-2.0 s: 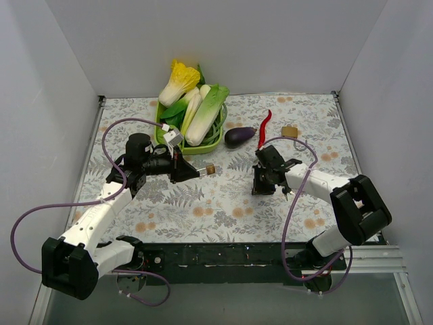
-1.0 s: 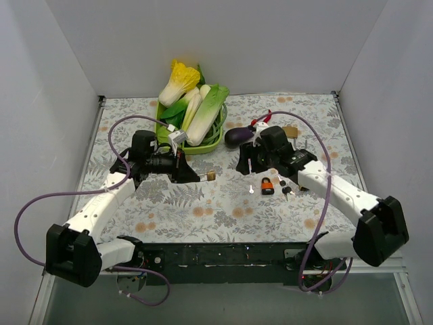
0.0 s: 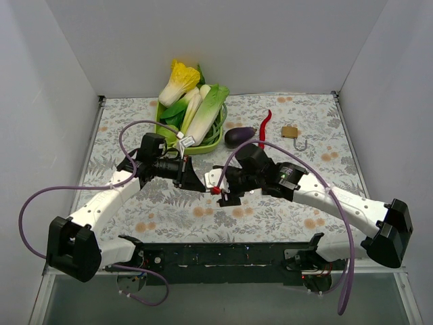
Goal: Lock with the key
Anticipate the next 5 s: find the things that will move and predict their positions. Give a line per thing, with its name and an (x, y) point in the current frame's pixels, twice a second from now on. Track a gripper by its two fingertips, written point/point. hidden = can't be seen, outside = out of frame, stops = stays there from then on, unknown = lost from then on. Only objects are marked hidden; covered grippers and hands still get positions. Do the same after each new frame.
small brass padlock: hidden hidden hidden (231, 179) hidden hidden hidden (236, 190) stops
robot's left gripper: (206, 189)/(206, 189) (206, 190)/(206, 190) (202, 188)/(209, 189) (188, 175)/(200, 173) (187, 174)/(199, 172) (187, 174)/(199, 173) (186, 174)/(199, 173) (187, 171)/(199, 169) (191, 159)/(200, 160) stops
robot's right gripper: (217, 201)/(213, 181) (217, 196)/(214, 181) (217, 191)/(217, 183) (234, 192)/(240, 188) (234, 190)/(240, 189) (237, 196)/(243, 196) (233, 196)/(244, 196) (230, 188)/(243, 187) (264, 131)/(278, 125) (291, 129)/(309, 127) (285, 131)/(304, 131)

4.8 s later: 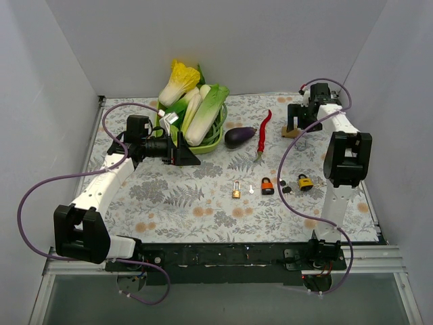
large brass padlock: (293, 137) (293, 137) (293, 137) (293, 137) (293, 137) (290, 124) (265, 120) (247, 129) hidden (241, 139) (240, 153)
robot's left gripper: (190, 161)/(200, 162) (189, 162)/(200, 162) (188, 162)/(199, 163) (187, 162)/(199, 163) (185, 159)/(198, 161) (187, 153)/(200, 153) (198, 150)/(213, 149) (224, 151)/(244, 155) (236, 147)/(252, 152) (238, 151)/(239, 152) (243, 161)/(244, 161)
robot's right gripper: (288, 131)/(306, 131) (277, 132)/(296, 132) (282, 131)/(302, 130) (281, 132)/(300, 133) (283, 132)/(297, 132) (282, 119)/(296, 119) (258, 108)/(272, 112) (235, 120)/(248, 127) (230, 124)/(242, 131) (231, 125)/(244, 134) (244, 112)/(258, 117)

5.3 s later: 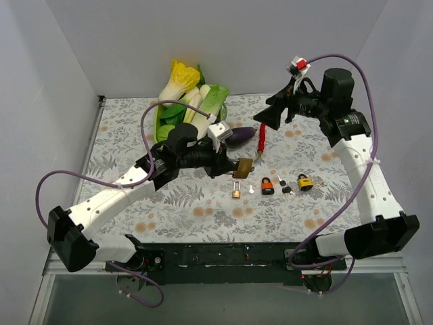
large brass padlock: (239, 167) (233, 172) (233, 168) (232, 165) (229, 166) (228, 167) (228, 167) (228, 169) (228, 177) (228, 176) (227, 169)
robot's left gripper: (235, 166)/(236, 167) (228, 170)/(228, 171) (229, 168)/(229, 169) (230, 162)/(230, 164) (227, 155)/(230, 170) (212, 158)/(214, 172) (216, 168)/(216, 171) (217, 172)/(218, 173) (222, 182)/(222, 183) (219, 181)/(220, 182) (218, 171)/(219, 172)
robot's right gripper: (254, 116)/(266, 102) (249, 167)/(247, 144) (240, 189)/(234, 166) (234, 183)/(231, 173) (233, 179)/(232, 175) (235, 182)/(234, 178) (234, 180)/(233, 177) (233, 181)/(233, 177) (231, 191)/(231, 187) (232, 190)/(232, 186) (231, 184)/(229, 175)

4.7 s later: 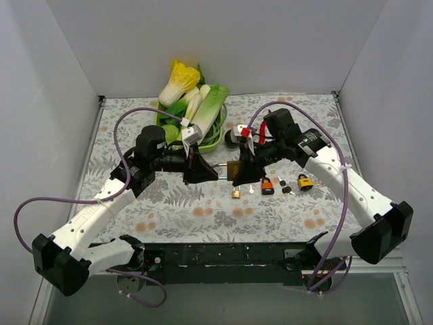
large brass padlock: (227, 171) (227, 168) (224, 159) (221, 150) (218, 147) (214, 149) (213, 152) (211, 152) (210, 153) (210, 154) (196, 138)
silver key of the large padlock: hidden hidden hidden hidden hidden hidden hidden (221, 165) (220, 165) (219, 166) (223, 187)
robot's left gripper: (219, 176)/(219, 177) (218, 172)/(218, 173) (217, 171)/(218, 174) (203, 147)/(206, 151) (208, 140)/(209, 143) (214, 139)/(215, 140) (215, 142)/(215, 142) (210, 143)/(210, 143) (210, 143)/(210, 143) (210, 145)/(210, 145) (194, 129)/(194, 129)
robot's right gripper: (231, 183)/(230, 180) (231, 185)/(228, 174) (227, 178)/(227, 174) (220, 157)/(220, 155) (213, 153)/(213, 151) (209, 155)/(210, 153) (211, 158)/(213, 151) (224, 168)/(225, 164) (221, 166)/(221, 165) (219, 168)/(219, 168) (225, 189)/(225, 189)

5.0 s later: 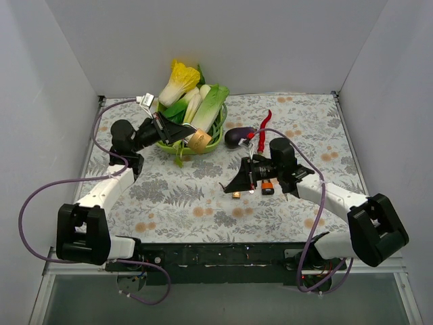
large brass padlock: (196, 138) (188, 142) (183, 145) (183, 147) (183, 157) (189, 177) (197, 185) (202, 180) (205, 178) (205, 179) (210, 185)
robot's left gripper: (194, 129)/(194, 129) (180, 132)/(181, 132) (180, 135)/(181, 135) (181, 137)/(181, 137) (182, 147)/(183, 147) (191, 173)/(191, 173) (201, 179)/(201, 180) (205, 169)/(205, 169) (205, 169)/(206, 168) (208, 171)/(208, 171) (206, 172)/(209, 170)
robot's right gripper: (225, 189)/(225, 189) (225, 191)/(225, 191) (226, 194)/(226, 194) (224, 196)/(226, 196) (216, 188)/(228, 189) (214, 189)/(220, 179) (222, 190)/(227, 181) (204, 185)/(217, 174) (193, 180)/(210, 169) (194, 182)/(211, 170) (198, 184)/(211, 176)

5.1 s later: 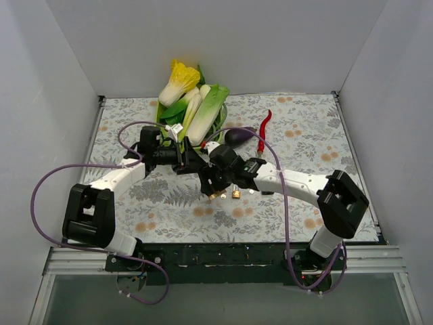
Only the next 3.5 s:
large brass padlock: (212, 188) (208, 190) (204, 190) stops
robot's left gripper: (200, 170)/(207, 165) (170, 150)/(181, 140) (156, 145)/(166, 133) (155, 145)/(165, 133) (155, 145)/(166, 133) (148, 127)/(162, 117) (172, 138)/(191, 140) (162, 157)/(184, 161)
robot's right gripper: (202, 190)/(216, 182) (200, 196)/(216, 192) (196, 191)/(212, 189) (194, 190)/(212, 189) (194, 189)/(213, 187) (210, 139)/(231, 131) (294, 142)/(318, 137) (287, 171)/(307, 163)

